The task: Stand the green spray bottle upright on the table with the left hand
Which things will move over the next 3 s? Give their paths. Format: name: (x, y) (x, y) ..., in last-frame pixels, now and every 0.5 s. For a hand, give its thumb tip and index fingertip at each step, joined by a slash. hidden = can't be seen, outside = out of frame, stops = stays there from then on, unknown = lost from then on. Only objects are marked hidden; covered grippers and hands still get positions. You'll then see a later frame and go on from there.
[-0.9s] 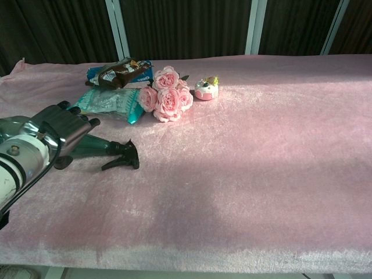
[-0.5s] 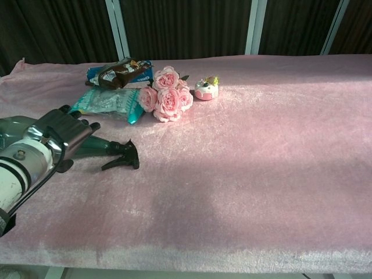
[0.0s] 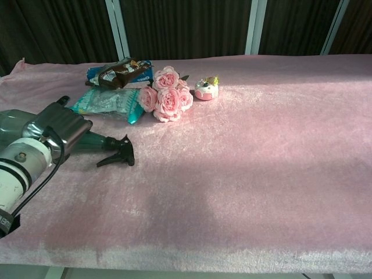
green spray bottle: (51, 136) (53, 97) (33, 88) (39, 97) (41, 100) stops
left robot hand: (67, 155)/(87, 131) (65, 102)/(65, 72) (25, 70)/(16, 48) (34, 84)/(21, 64) (36, 90)/(19, 70) (21, 98)/(9, 72) (2, 107)/(2, 73)

